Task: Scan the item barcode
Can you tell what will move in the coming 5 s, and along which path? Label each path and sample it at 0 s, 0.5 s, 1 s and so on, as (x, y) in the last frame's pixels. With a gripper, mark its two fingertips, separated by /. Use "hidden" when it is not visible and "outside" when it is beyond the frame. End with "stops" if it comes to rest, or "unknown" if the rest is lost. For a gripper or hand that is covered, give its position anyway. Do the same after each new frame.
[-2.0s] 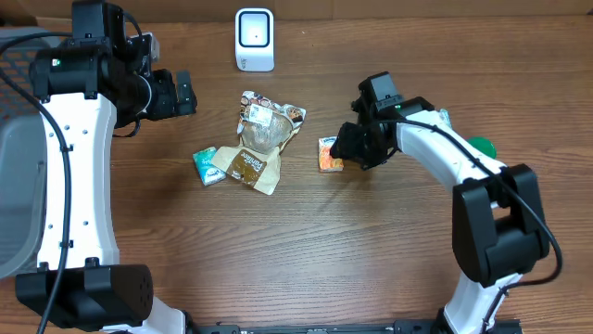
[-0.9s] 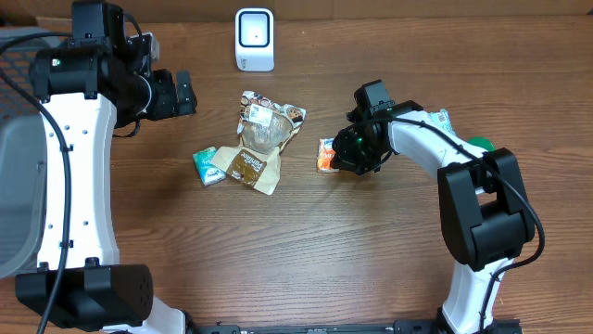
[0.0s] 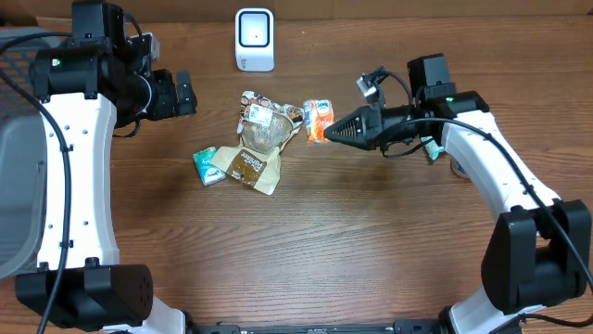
orange tissue packet: (319, 122) (322, 116) (322, 118) (326, 133) hidden hidden (264, 18) (265, 25) (321, 56) (376, 87) (424, 118)
robot's right gripper: (327, 136)/(327, 136) (331, 133)/(331, 133) (332, 136)/(332, 136) (336, 147)/(336, 147) (368, 109)/(368, 109) (306, 5)/(306, 4) (278, 22)/(278, 22) (276, 27)/(276, 27) (271, 39)/(271, 39) (372, 48)/(372, 48) (435, 126)/(435, 126)

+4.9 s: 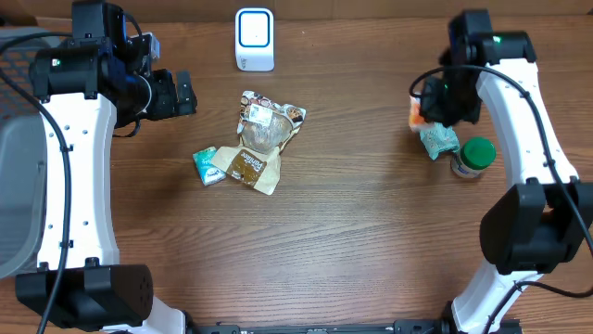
orange tissue packet: (421, 112) (422, 134) (408, 145) (404, 148) (404, 148) (404, 148) (404, 148) hidden hidden (404, 148) (404, 148)
beige and brown snack pouch: (259, 142) (259, 142) (259, 142) (259, 142) (259, 142) (263, 149) (278, 161) (291, 161) stops
robot's right gripper: (429, 117)/(429, 117) (438, 136)/(440, 137) (430, 140)/(443, 145) (382, 111)/(395, 116) (282, 127)/(296, 128) (241, 168)/(253, 166) (281, 181)/(292, 180) (319, 133)/(334, 132) (337, 137)/(359, 138) (316, 155)/(337, 158) (287, 173)/(302, 175)

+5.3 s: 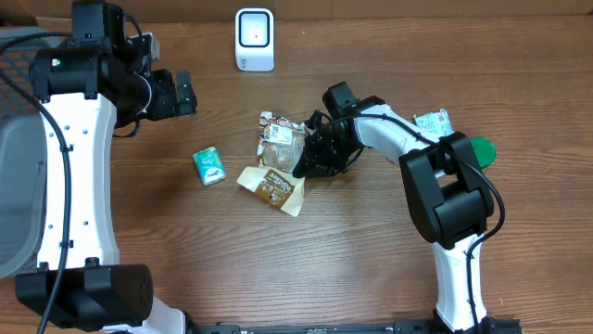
beige and brown snack pouch: (281, 161) (287, 162) (301, 166) (303, 165) stops
robot's right gripper: (297, 176)/(300, 177) (305, 174)/(305, 174) (320, 173)/(321, 173) (330, 163)/(340, 161) (354, 155)/(373, 158) (346, 154)/(384, 163) (339, 170)/(372, 184) (326, 172)/(356, 188) (305, 170)/(324, 183) (316, 178)/(318, 179) (320, 185)/(320, 185)

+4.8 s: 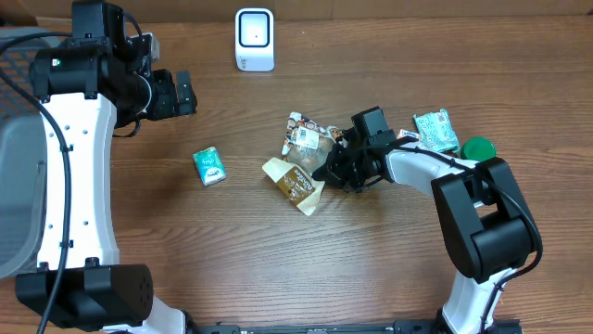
beige and brown snack pouch: (305, 162) (309, 165) (310, 163) (312, 163) (313, 164) (309, 107) (305, 50) (300, 6) (294, 10) (288, 15) (284, 17)
robot's right gripper: (316, 180)/(317, 180) (324, 177)/(324, 177) (325, 179)/(325, 179) (330, 172)/(330, 172) (331, 176)/(331, 176) (343, 161)/(343, 161) (338, 14)/(338, 14) (303, 3)/(303, 3) (300, 10)/(300, 10) (289, 2)/(289, 2) (285, 18)/(285, 18)

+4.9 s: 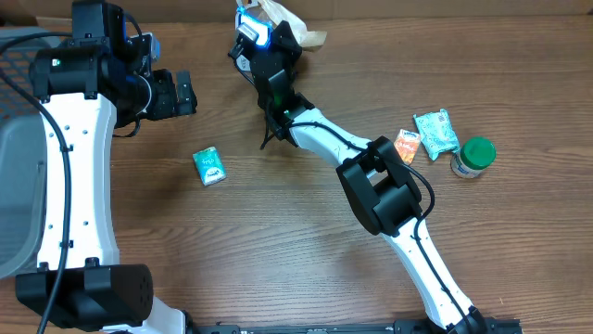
beige and brown snack pouch: (283, 19) (286, 13) (309, 13) (358, 41) (417, 106) (431, 146) (433, 153) (434, 153) (435, 154) (435, 157) (435, 161)
robot's right gripper: (285, 22)/(285, 22) (286, 14)/(286, 14) (299, 2)/(299, 2) (366, 33)/(366, 33) (438, 112)/(438, 112) (442, 139)/(455, 146) (440, 109)/(469, 122) (398, 98)/(427, 106) (360, 107)/(388, 111) (328, 122)/(355, 123) (324, 115)/(352, 116)

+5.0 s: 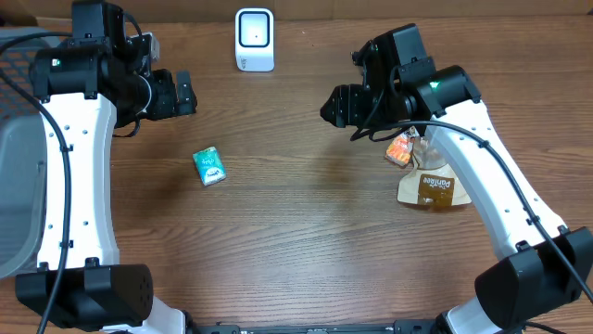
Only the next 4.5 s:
teal tissue packet: (209, 166) (209, 166) (209, 166) (209, 166) (211, 167) (214, 169) (268, 137) (294, 115) (328, 100) (333, 100)
robot's right gripper: (324, 115)/(352, 116) (246, 125)/(269, 123) (208, 165)/(228, 160) (217, 167)/(227, 164) (221, 168)/(227, 166) (227, 170)/(228, 170) (283, 134)/(283, 134) (312, 115)/(312, 115) (340, 105)/(340, 105) (348, 101)/(348, 101)

